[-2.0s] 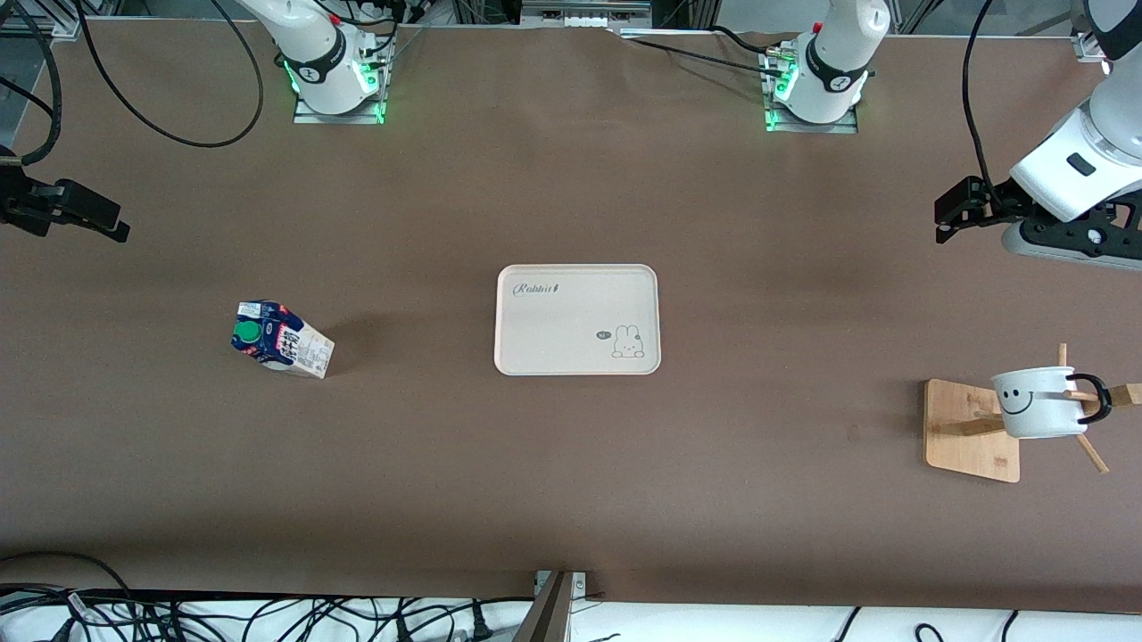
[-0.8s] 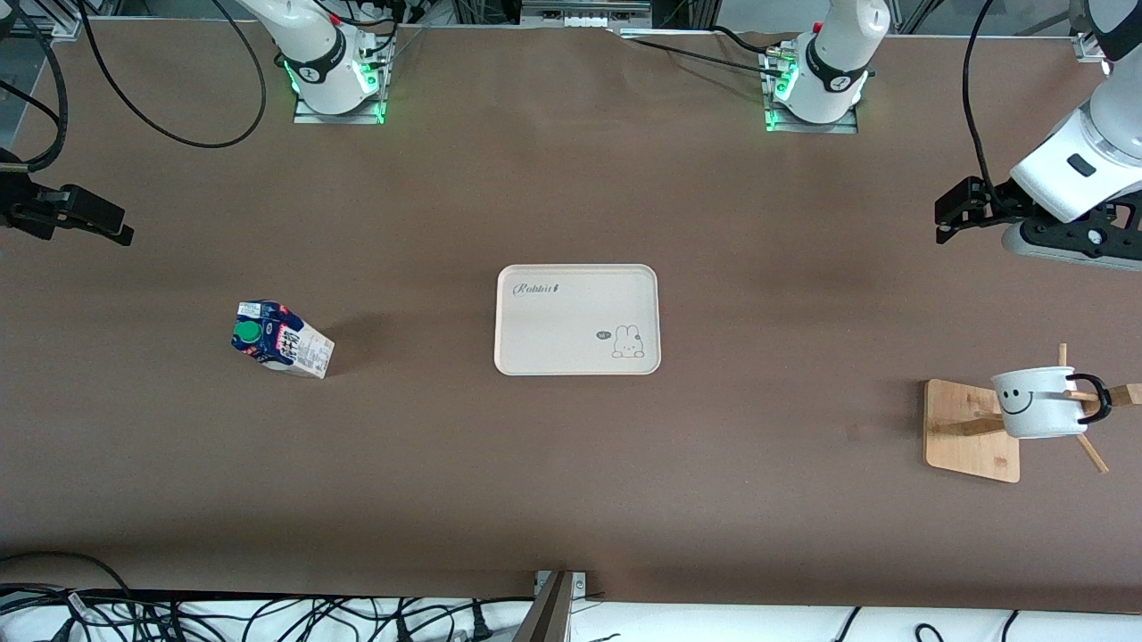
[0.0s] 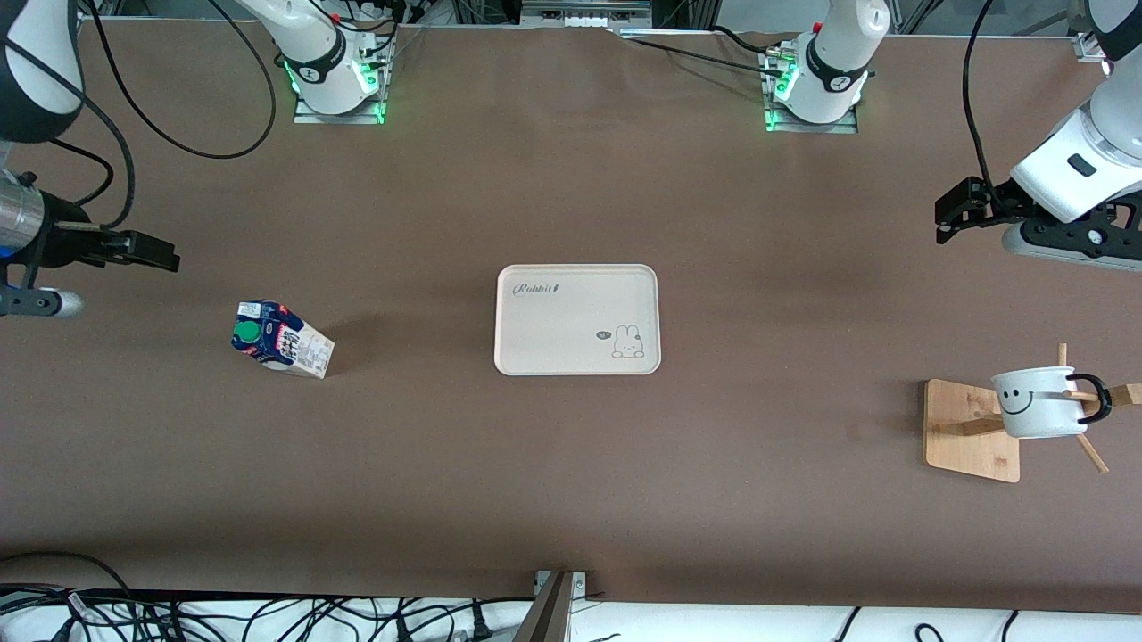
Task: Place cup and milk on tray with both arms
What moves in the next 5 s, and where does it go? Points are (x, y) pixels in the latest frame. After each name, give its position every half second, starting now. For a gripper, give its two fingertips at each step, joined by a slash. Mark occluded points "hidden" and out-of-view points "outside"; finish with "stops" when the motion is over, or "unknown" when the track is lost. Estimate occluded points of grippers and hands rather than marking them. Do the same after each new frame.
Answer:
robot's left gripper: (941, 238)/(1016, 249) (941, 238)/(1016, 249) (941, 238)/(1016, 249) (942, 238)/(1017, 249) (949, 245)/(1025, 256) (950, 263)/(1024, 273) (962, 303)/(1032, 305) (962, 327)/(1028, 323) (964, 339)/(1023, 328) (981, 347)/(1034, 333) (977, 373)/(1018, 356)
robot's right gripper: (105, 259)/(172, 263) (133, 282)/(196, 287) (168, 311)/(226, 316) (195, 332)/(251, 336) (216, 336)/(270, 341) (221, 325)/(274, 331) (219, 321)/(272, 327) (218, 316)/(270, 323) (231, 313)/(282, 318) (244, 315)/(278, 317) (250, 315)/(274, 317)

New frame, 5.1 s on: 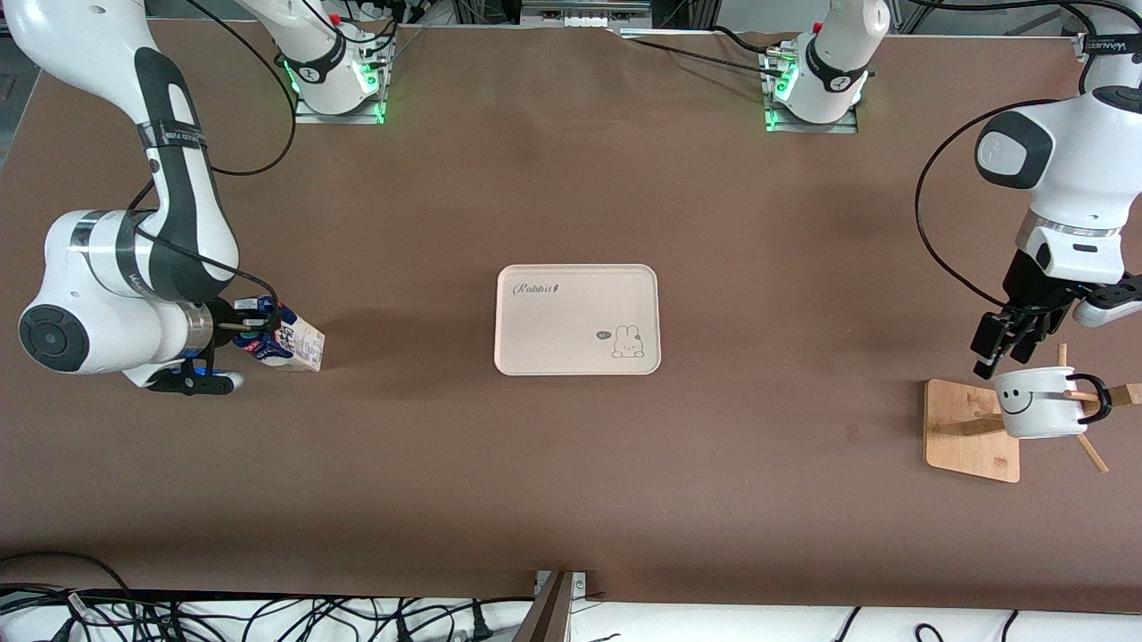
blue and white milk carton: (280, 335) (301, 315) (357, 296) (444, 305) (503, 308) (513, 313) (520, 310) stops
white smiley mug: (1044, 401) (1044, 403) (1044, 402) (1047, 402) (1050, 405) (1041, 409) (1001, 380) (944, 326) (897, 286) (849, 247) (793, 222)
robot's left gripper: (981, 375)/(1018, 360) (994, 379)/(1011, 372) (996, 378)/(1016, 371) (1004, 384)/(1026, 377) (1011, 391)/(1018, 389) (1008, 394)/(1013, 393) (965, 372)/(970, 372) (919, 293)/(924, 293) (886, 231)/(892, 232) (838, 199)/(843, 200) (777, 207)/(783, 207)
robot's right gripper: (252, 315)/(275, 317) (263, 292)/(288, 292) (341, 261)/(361, 258) (413, 274)/(438, 267) (500, 267)/(523, 261) (481, 297)/(504, 295) (517, 273)/(540, 272) (518, 282)/(540, 282) (515, 283)/(545, 283) (488, 259)/(542, 257) (393, 244)/(454, 247)

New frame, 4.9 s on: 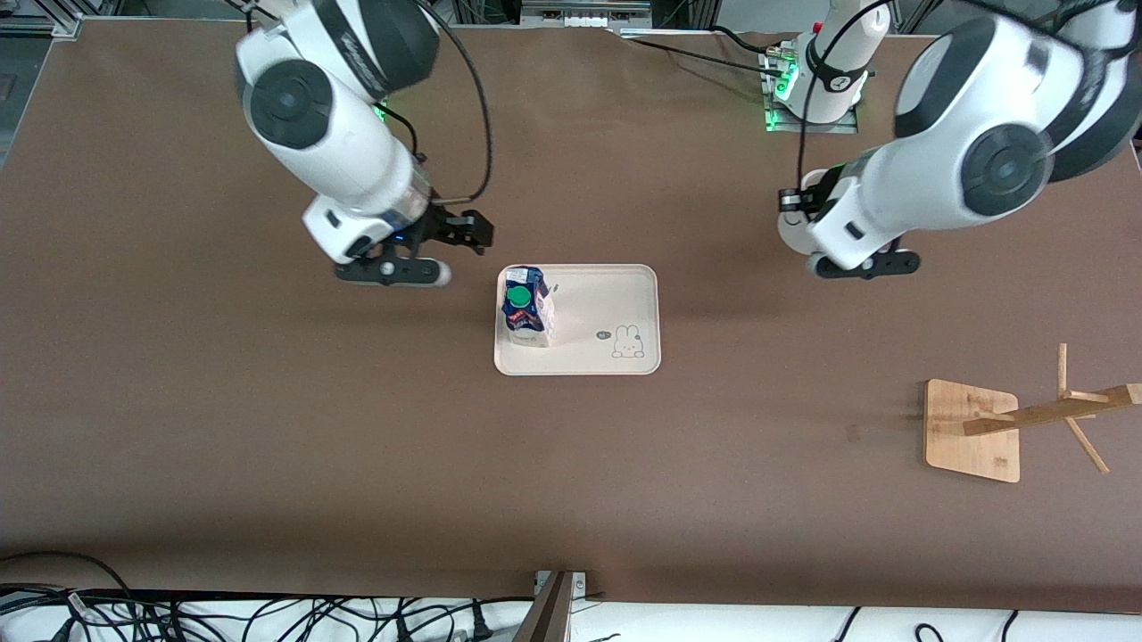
white smiley mug: (812, 216) (721, 247) (650, 286) (633, 300) stops
robot's left gripper: (796, 202)/(801, 202) (700, 246)/(705, 245) (617, 288)/(622, 286) (608, 298)/(612, 297) (598, 308)/(622, 299) (618, 305)/(668, 291) (744, 295)/(806, 297) (899, 295)/(967, 311) (954, 258)/(1030, 265) (944, 240)/(1017, 245) (937, 239)/(1010, 245)
robot's right gripper: (419, 247)/(479, 249) (280, 264)/(346, 269) (150, 266)/(217, 278) (71, 269)/(141, 278) (71, 266)/(142, 275) (81, 263)/(153, 265) (96, 272)/(167, 275) (101, 271)/(171, 279) (81, 260)/(149, 271) (83, 257)/(152, 268) (73, 258)/(142, 270)

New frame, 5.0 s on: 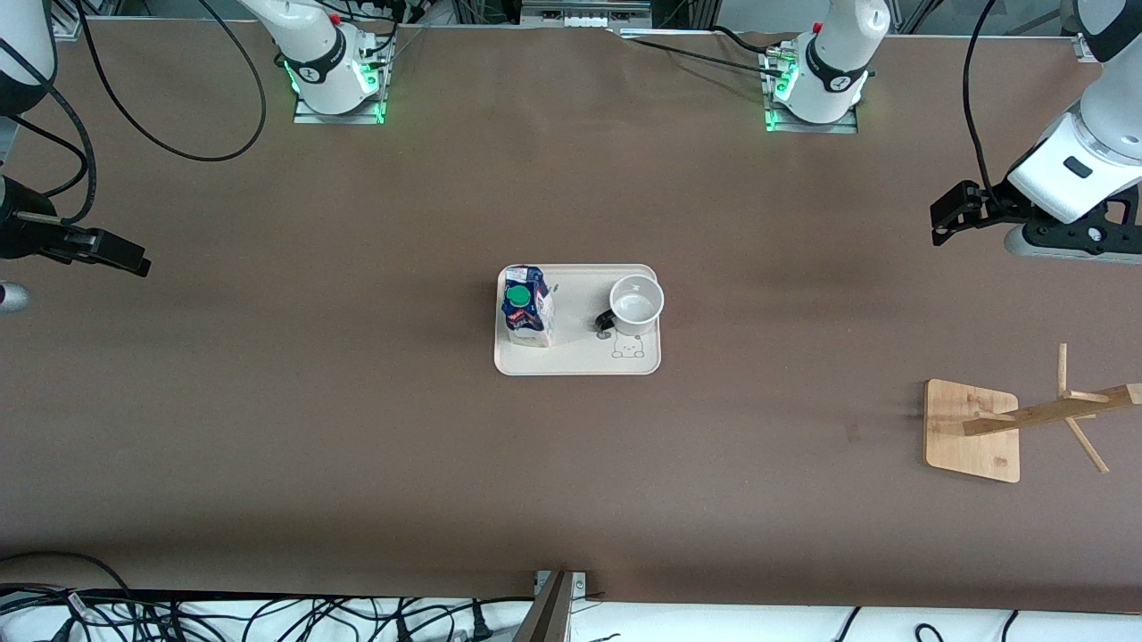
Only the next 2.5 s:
robot's right gripper: (74, 258)/(143, 269) (53, 259)/(121, 274) (54, 251)/(119, 271) (36, 246)/(104, 266) (41, 238)/(110, 257) (48, 239)/(116, 257)

